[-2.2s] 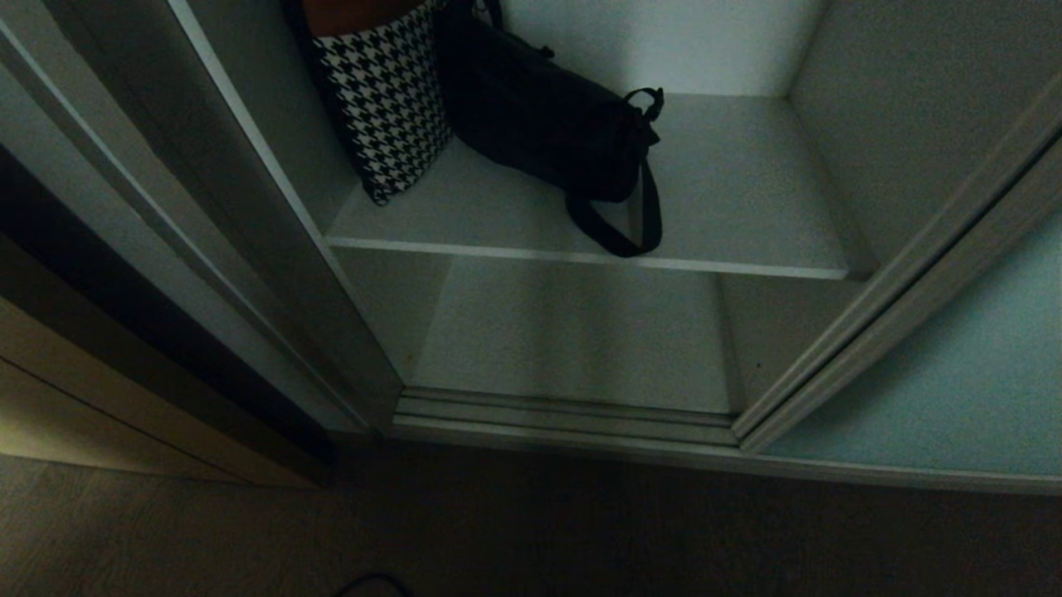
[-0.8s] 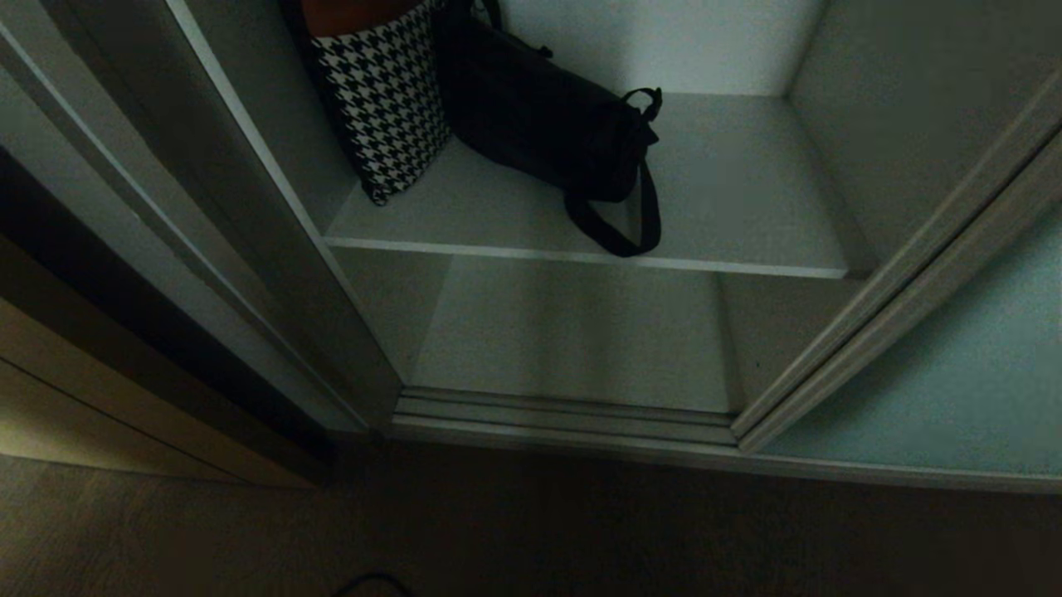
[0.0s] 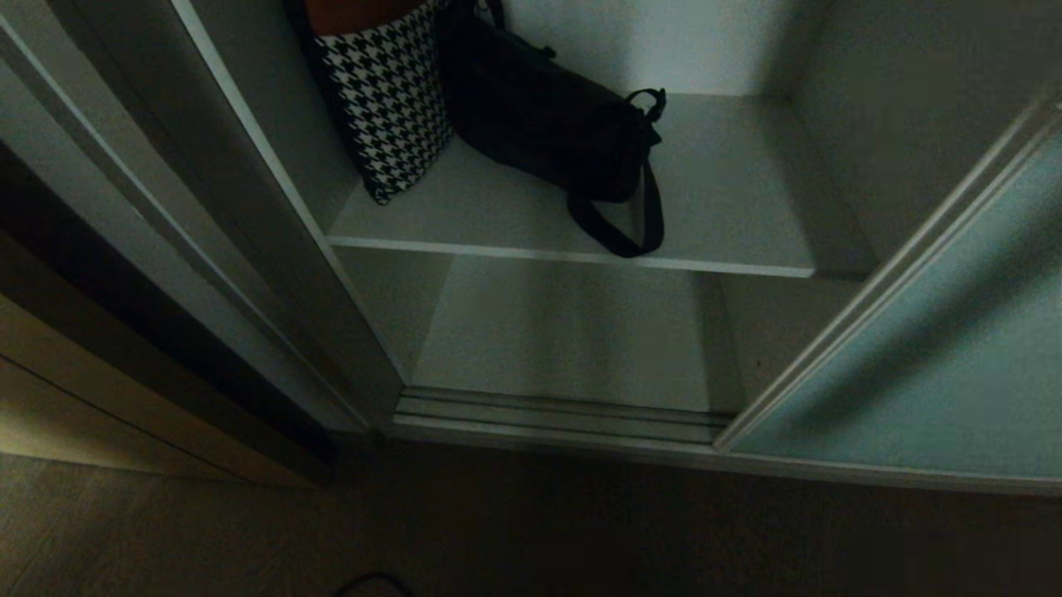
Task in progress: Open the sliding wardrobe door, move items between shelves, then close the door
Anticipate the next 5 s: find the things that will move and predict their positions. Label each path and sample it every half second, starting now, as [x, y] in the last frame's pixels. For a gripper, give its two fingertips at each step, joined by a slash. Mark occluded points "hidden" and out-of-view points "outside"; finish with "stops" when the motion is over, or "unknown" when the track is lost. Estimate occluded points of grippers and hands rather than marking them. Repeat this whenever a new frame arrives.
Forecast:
robot's right gripper: outside outside outside outside outside outside outside outside [1052, 101]/[1052, 103] outside outside

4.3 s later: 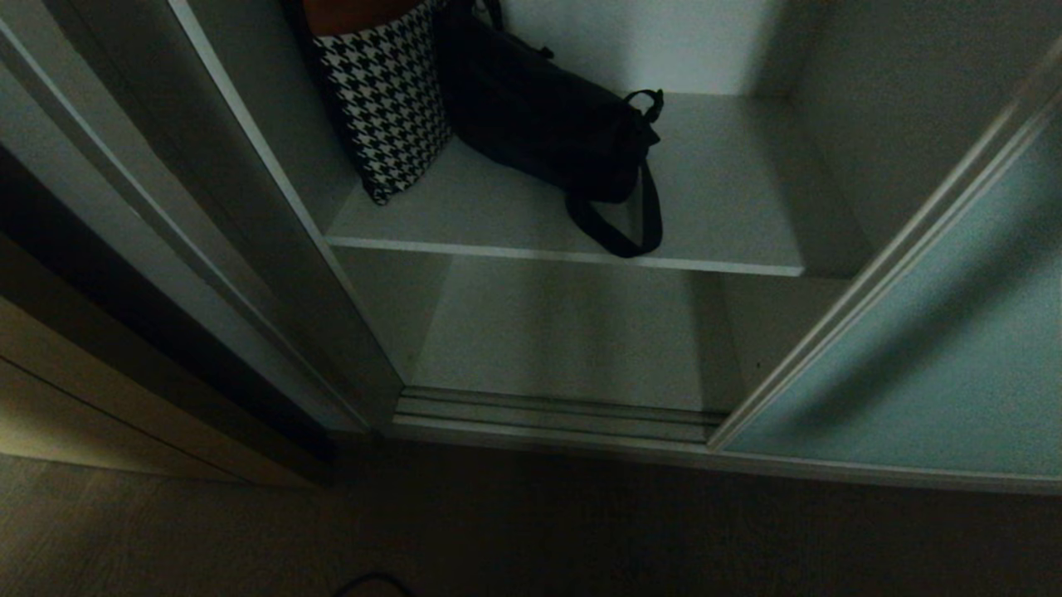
light blue sliding wardrobe door: [946, 327] [946, 327] [946, 327] [946, 327] [946, 327] [936, 303] [914, 277] [894, 262] stops
robot's right gripper: outside outside outside [1051, 138]/[1052, 139] [1032, 139]/[1033, 140] [974, 140]/[975, 141] [894, 135]/[894, 136] outside/[1060, 139] outside [1046, 101]/[1046, 102] [938, 90]/[939, 90]

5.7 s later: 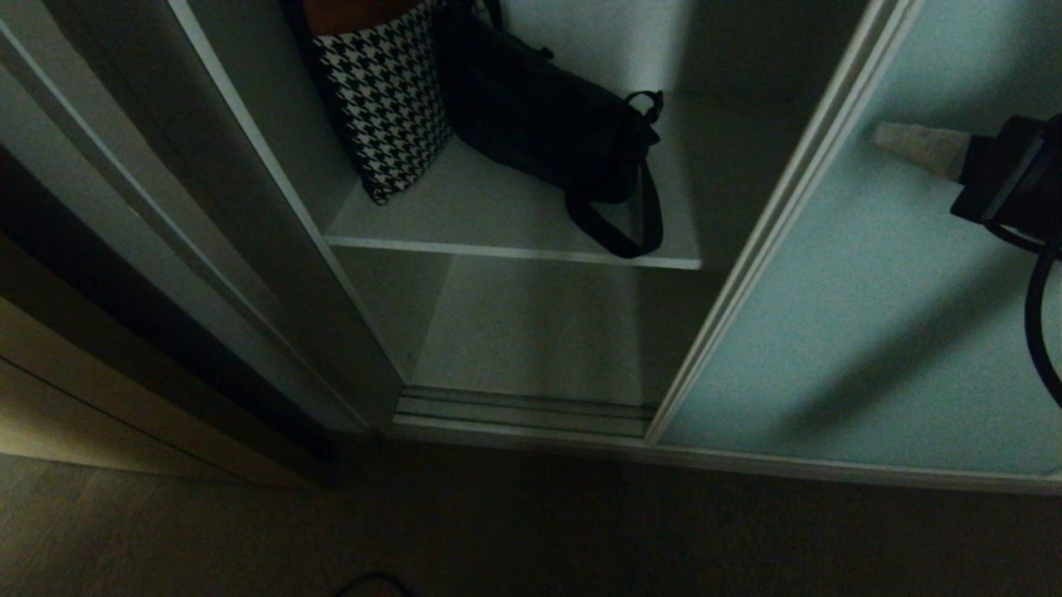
light blue sliding wardrobe door: [896, 262] [890, 260] [879, 255] [880, 255] [884, 257] [884, 257] [884, 257] [884, 257] [880, 256] stops
robot's right gripper: [890, 110]/[892, 110] [876, 101]/[877, 101] [834, 101]/[835, 101] [773, 106]/[774, 106] [835, 130]/[836, 131] [935, 87]/[936, 89] [861, 125]/[862, 127] [834, 135]/[835, 137] [818, 129]/[818, 131] [789, 119]/[789, 120] [747, 127]/[747, 129]

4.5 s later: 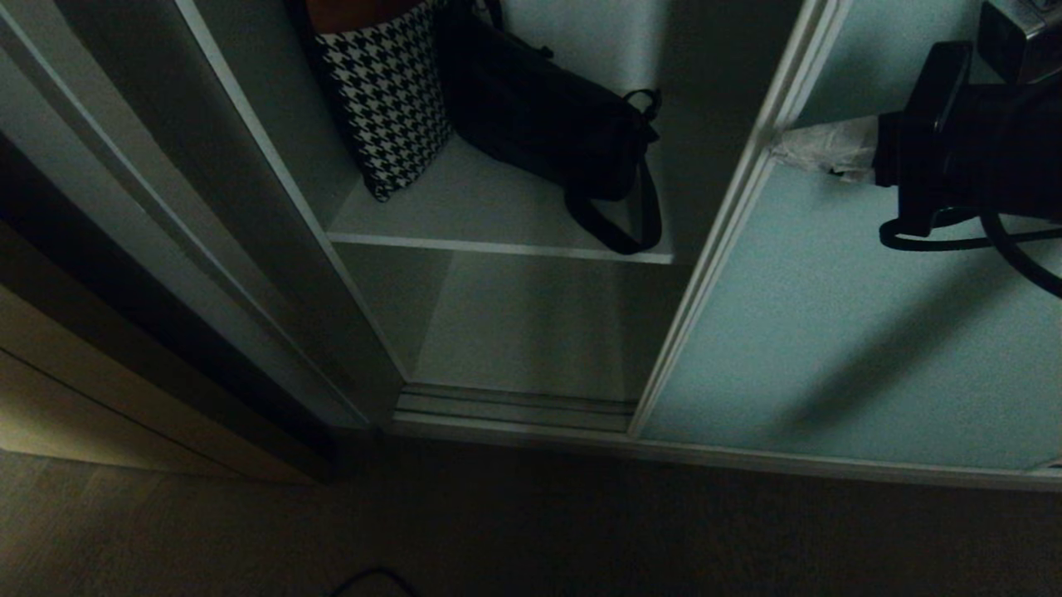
light blue sliding wardrobe door: [874, 252] [874, 252] [877, 254] [880, 256] [883, 257] [883, 257] [883, 257] [882, 257] [875, 254] [869, 252] [851, 245]
robot's right gripper: [785, 120]/[786, 122] [750, 128]/[750, 130] [922, 75]/[921, 78] [880, 83]/[880, 85] [840, 92]/[840, 94] [887, 88]/[887, 90] [846, 115]/[846, 116] [823, 129]/[824, 131] [825, 123]/[826, 125] [803, 115]/[803, 116] [722, 105]/[723, 107]

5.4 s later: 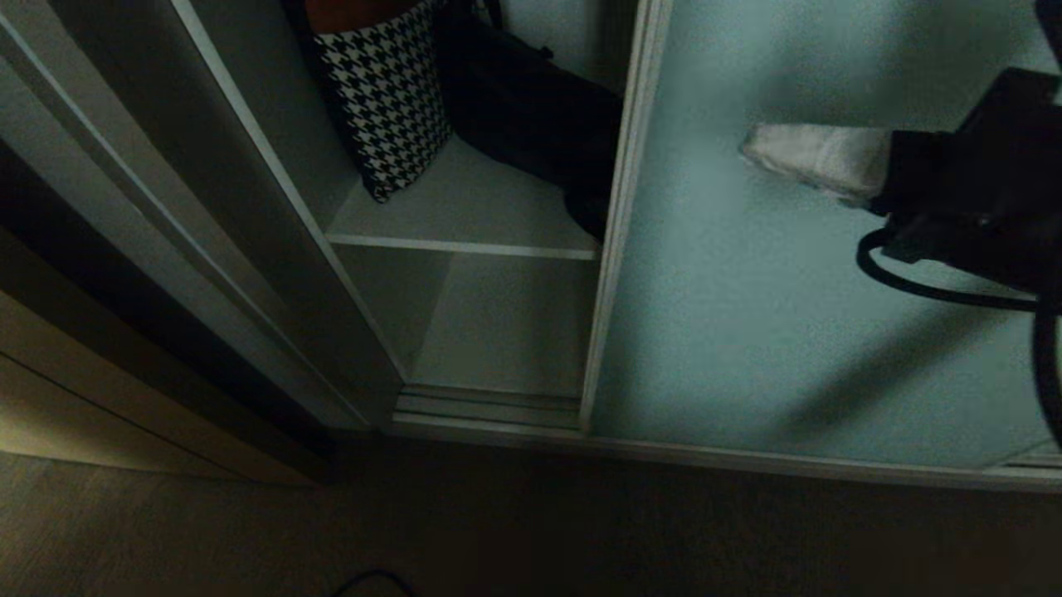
light blue sliding wardrobe door: [831, 239] [811, 234] [801, 232] stops
robot's right gripper: [762, 103]/[762, 104] [934, 75]/[933, 78] [1060, 71]/[1060, 72] outside stops

